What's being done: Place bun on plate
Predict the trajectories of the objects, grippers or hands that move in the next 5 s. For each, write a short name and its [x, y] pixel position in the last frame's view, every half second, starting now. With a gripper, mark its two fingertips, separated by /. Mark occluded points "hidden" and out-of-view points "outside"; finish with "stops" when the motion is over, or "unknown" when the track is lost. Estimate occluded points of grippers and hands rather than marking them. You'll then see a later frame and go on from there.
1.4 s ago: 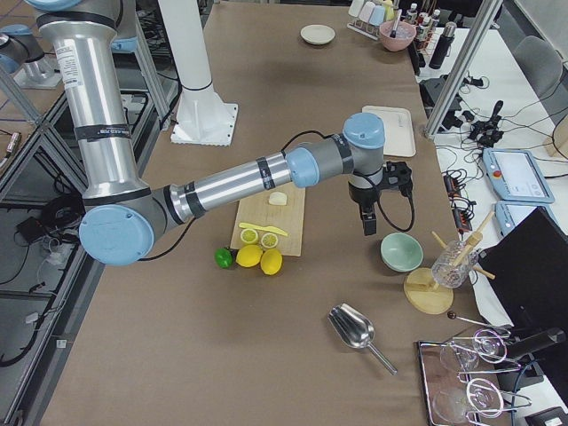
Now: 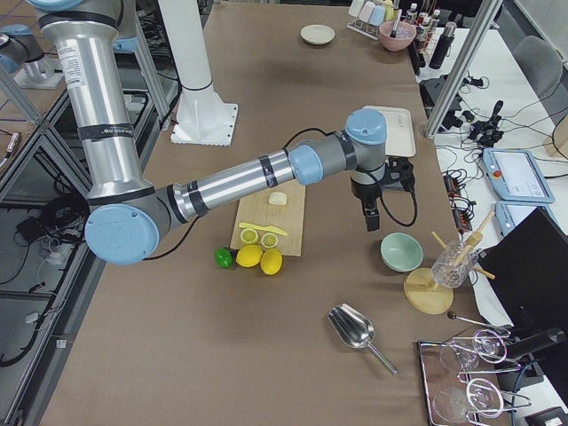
robot's left gripper: outside outside outside outside outside/[328, 2] outside/[324, 5] [321, 7]/[320, 12] [319, 14]/[317, 19] [317, 21]/[315, 26] [316, 23]/[313, 27] [314, 26]/[312, 30]
robot's right gripper: [365, 203]/[371, 229] [366, 199]/[372, 225] [368, 192]/[376, 217] [369, 185]/[377, 209] [369, 185]/[377, 209] [369, 187]/[377, 211] [371, 185]/[379, 208] [370, 183]/[379, 206] [370, 182]/[379, 204] [370, 179]/[380, 200] [371, 176]/[381, 197]

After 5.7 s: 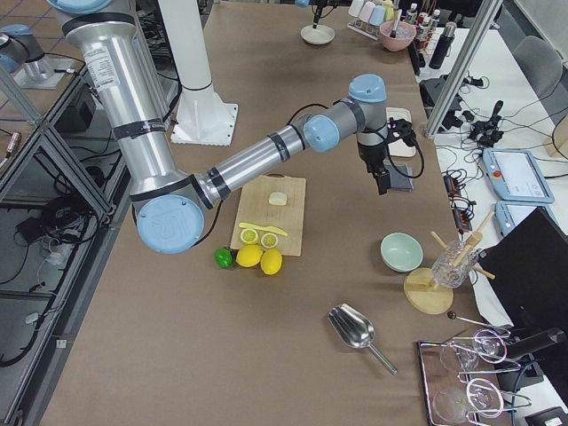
round cream plate: [318, 35] [322, 35] [327, 35] [338, 37] [348, 42] [344, 62] [335, 79] [326, 92] [316, 103] [307, 114] [307, 118]
robot's left gripper: [313, 27]/[311, 30] [314, 27]/[313, 28] [325, 24]/[325, 24] [339, 22]/[339, 23] [345, 33]/[345, 33] [340, 53]/[340, 53] [336, 67]/[336, 67] [320, 84]/[320, 85] [309, 97]/[309, 98] [307, 102]/[307, 103] [309, 101]/[306, 105]

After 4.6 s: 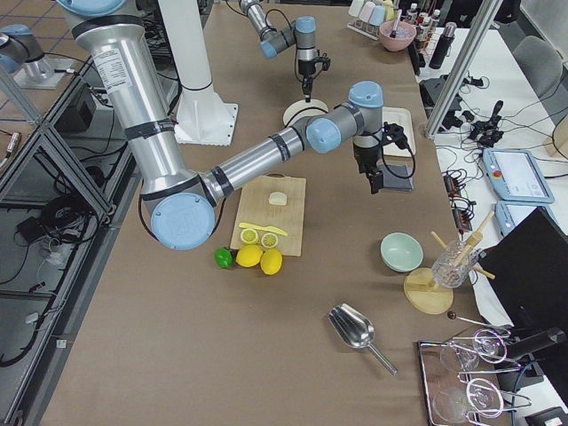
robot's left gripper: [306, 103]/[306, 103] [309, 101]/[306, 105] [321, 88]/[317, 94] [334, 74]/[330, 81] [339, 69]/[335, 76] stops
robot's right gripper: [363, 173]/[374, 192] [362, 172]/[374, 191] [354, 168]/[365, 187] [339, 174]/[348, 193] [318, 185]/[327, 205] [306, 191]/[314, 211] [298, 187]/[304, 207] [290, 184]/[294, 204] [283, 182]/[286, 201] [277, 185]/[279, 204] [278, 192]/[279, 199]

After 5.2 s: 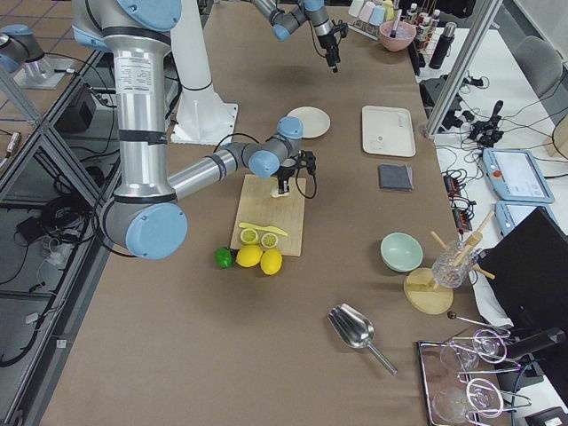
small pale bun: [280, 192] [299, 161] [317, 133] [316, 127] [314, 120] [313, 115] [313, 119] [313, 123] hidden hidden hidden
robot's left gripper: [337, 64]/[334, 73] [336, 64]/[333, 73] [336, 64]/[333, 73] [336, 65]/[334, 73] [336, 65]/[334, 73] [336, 65]/[334, 73] [336, 65]/[334, 73] [338, 63]/[336, 71] [345, 56]/[343, 64] [359, 32]/[356, 40] [365, 7]/[363, 14]
robot's right gripper: [281, 189]/[282, 192] [300, 167]/[301, 170] [317, 131]/[318, 133] [319, 111]/[320, 113] [317, 111]/[318, 112] [312, 113]/[313, 114] [306, 109]/[311, 121] [304, 104]/[312, 119] [316, 108]/[323, 123] [344, 122]/[351, 139] [367, 146]/[372, 167]

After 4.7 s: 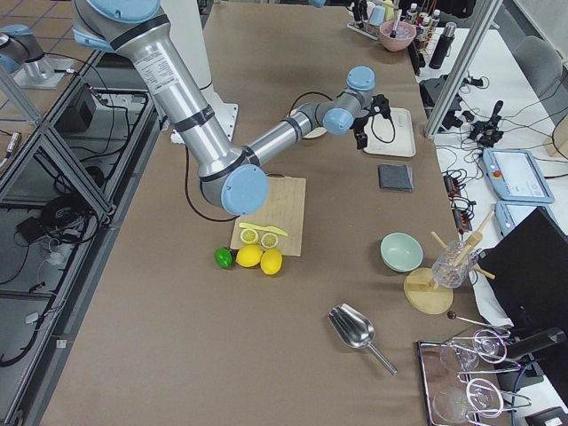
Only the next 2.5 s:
robot's left gripper: [364, 21]/[360, 29] outside/[364, 6] outside outside outside outside
robot's right gripper: [353, 130]/[360, 148] [374, 158]/[377, 180] [385, 185]/[384, 209] [382, 211]/[384, 237] [382, 220]/[387, 247] [380, 228]/[385, 255]

